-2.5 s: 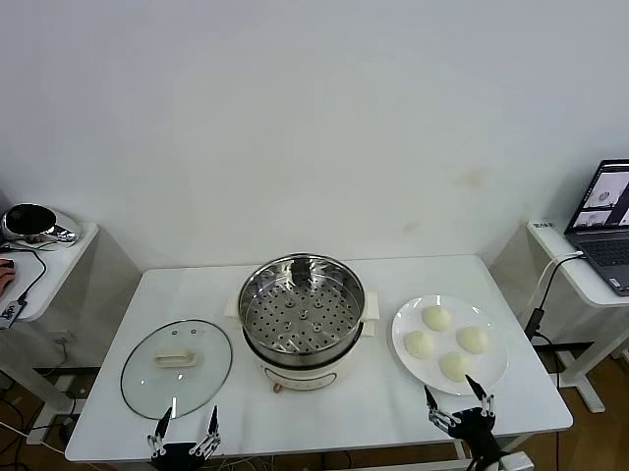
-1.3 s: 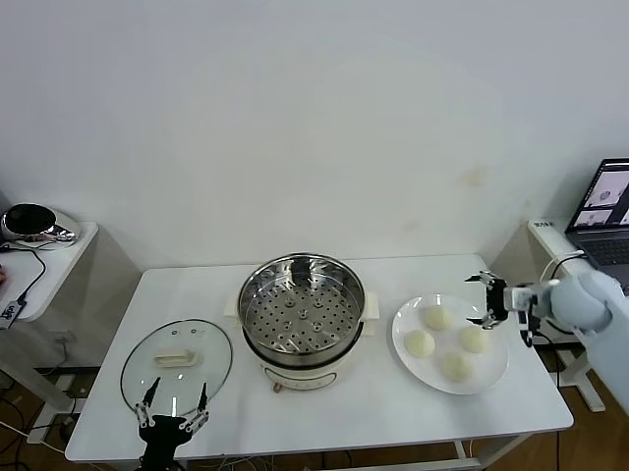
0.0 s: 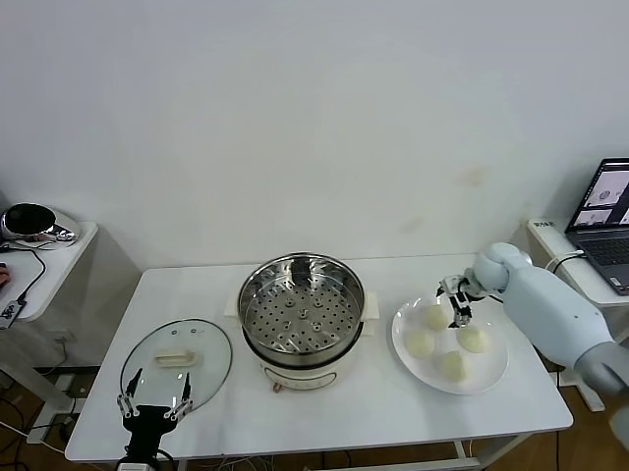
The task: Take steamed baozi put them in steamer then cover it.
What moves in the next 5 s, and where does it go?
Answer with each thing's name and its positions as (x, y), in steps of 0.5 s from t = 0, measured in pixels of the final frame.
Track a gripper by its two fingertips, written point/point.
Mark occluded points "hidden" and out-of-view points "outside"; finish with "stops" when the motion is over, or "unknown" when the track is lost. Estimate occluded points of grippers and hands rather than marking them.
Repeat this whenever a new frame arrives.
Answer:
white baozi: (436, 317) (437, 317) (440, 305) (421, 259) (352, 235) (309, 273) (301, 280) stops
robot's left gripper: (143, 366)/(189, 371) (142, 367)/(188, 371) (141, 365)/(188, 369) (144, 366)/(190, 369) (136, 360)/(183, 362) (133, 355)/(181, 356) (133, 354)/(181, 355) (134, 352)/(182, 353) (134, 343)/(183, 346) (139, 343)/(187, 345) (139, 341)/(187, 344)
robot's right gripper: (438, 297)/(449, 327) (438, 306)/(446, 326) (443, 296)/(450, 313) (410, 226)/(418, 245) (322, 232)/(336, 249) (296, 273)/(315, 282) (292, 275)/(311, 280) (286, 260)/(318, 271) (340, 235)/(367, 264) (417, 274)/(434, 310) (434, 304)/(447, 339)

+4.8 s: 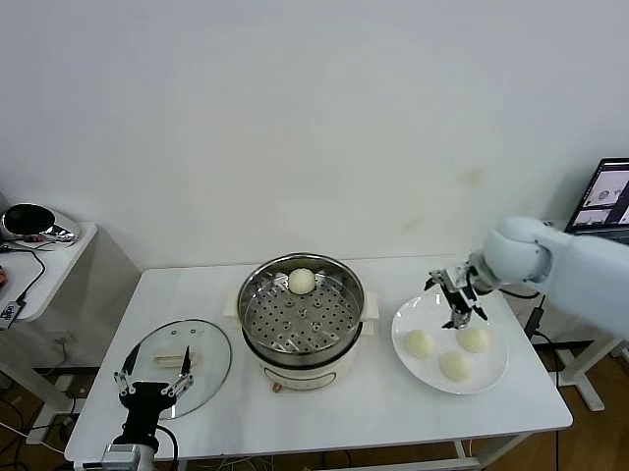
white baozi: (419, 343) (419, 343) (419, 343) (419, 343) (384, 315) (350, 287) (304, 280) (274, 299) (265, 307) stops
robot's right gripper: (432, 295)/(446, 330) (428, 318)/(441, 351) (418, 326)/(430, 358) (420, 334)/(427, 353) (421, 297)/(427, 318) (367, 251)/(372, 275) (299, 270)/(303, 294) (270, 291)/(272, 313) (268, 282)/(272, 317) (328, 260)/(335, 297) (422, 281)/(435, 318)

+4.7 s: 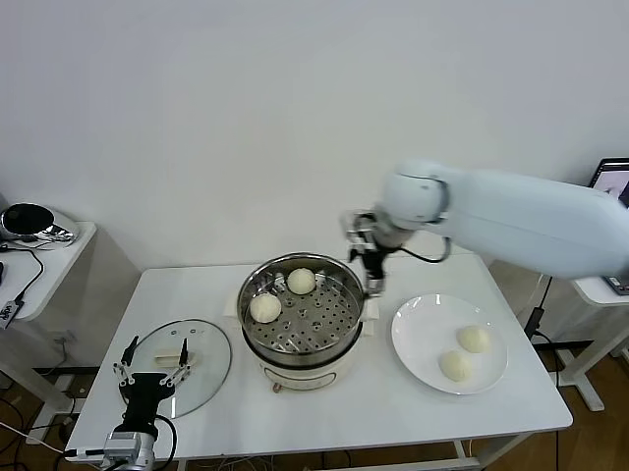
white baozi: (455, 366) (455, 366) (455, 366) (455, 366) (457, 365) (456, 341) (406, 285) (332, 281) (294, 323) (295, 337) (293, 337)
robot's left gripper: (138, 334)/(186, 336) (138, 336)/(186, 338) (137, 337)/(185, 339) (135, 337)/(184, 339) (135, 336)/(184, 338) (139, 331)/(187, 334) (134, 329)/(183, 332) (125, 329)/(175, 330) (117, 333)/(168, 333) stops
robot's right gripper: (368, 264)/(378, 301) (446, 298)/(462, 334) (465, 339)/(483, 374) (457, 346)/(473, 381) (458, 354)/(468, 378) (458, 330)/(466, 352) (412, 253)/(420, 276) (320, 271)/(336, 292) (288, 316)/(311, 329) (283, 330)/(315, 340) (308, 280)/(343, 299)

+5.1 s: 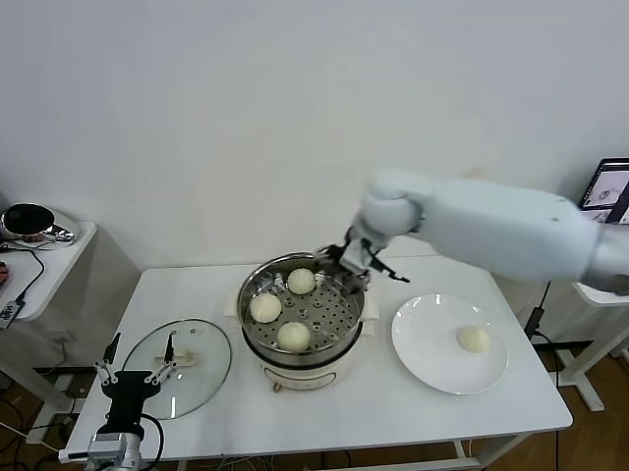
white baozi: (474, 339) (474, 339) (474, 339) (474, 339) (474, 339) (471, 323) (407, 262) (356, 271) (322, 295) (328, 303) (329, 303)
robot's right gripper: (324, 267)/(355, 292) (421, 266)/(433, 302) (468, 300)/(478, 334) (474, 318)/(485, 351) (474, 326)/(481, 351) (474, 317)/(479, 336) (409, 243)/(413, 265) (336, 253)/(339, 276) (327, 286)/(329, 308) (332, 292)/(334, 314) (330, 267)/(333, 303)

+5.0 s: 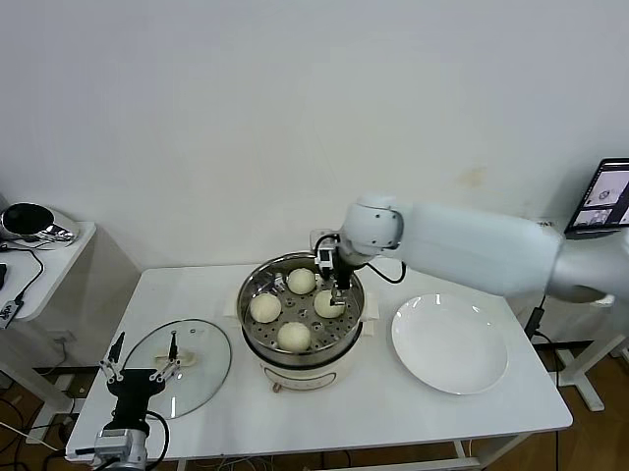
glass lid with cream handle: (176, 369) (176, 369) (176, 369) (176, 369) (176, 369) (176, 369) (174, 367) (162, 358) (155, 337) (168, 304) (219, 296)
robot's left gripper: (125, 330)/(175, 331) (127, 342)/(176, 343) (110, 360)/(158, 366) (124, 356)/(149, 378) (149, 341)/(161, 366) (159, 324)/(169, 349) (164, 320)/(171, 337) (161, 321)/(162, 324) (123, 299)/(125, 301) (148, 263)/(150, 266) (204, 247)/(206, 250)
robot's right gripper: (330, 267)/(333, 303) (317, 242)/(305, 279) (384, 236)/(350, 259) (513, 291)/(469, 293) (582, 319)/(532, 313) (606, 334)/(551, 326) (601, 342)/(547, 333) (602, 338)/(547, 331) (583, 334)/(529, 330) (554, 335)/(504, 333) (529, 336)/(482, 333)

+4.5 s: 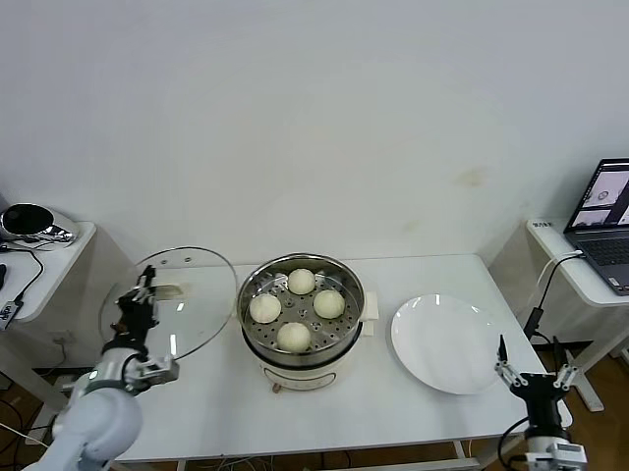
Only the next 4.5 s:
glass lid with cream handle: (168, 304) (219, 296) (269, 288) (286, 292) (294, 298) (301, 303) stops
robot's left gripper: (148, 263)/(150, 266) (204, 247)/(206, 250) (254, 244)/(255, 247) (278, 256)/(279, 258) (287, 262)/(287, 265) (290, 264)/(291, 268) (284, 263)/(292, 283) (235, 294)/(269, 319) (154, 365)/(203, 368) (134, 406)/(182, 399)
robot's right gripper: (554, 335)/(504, 333) (529, 336)/(482, 333) (524, 341)/(477, 339) (518, 344)/(471, 343) (513, 346)/(466, 345) (512, 346)/(465, 346) (507, 346)/(461, 346) (496, 347)/(451, 349) (473, 357)/(431, 364) (459, 371)/(419, 379)

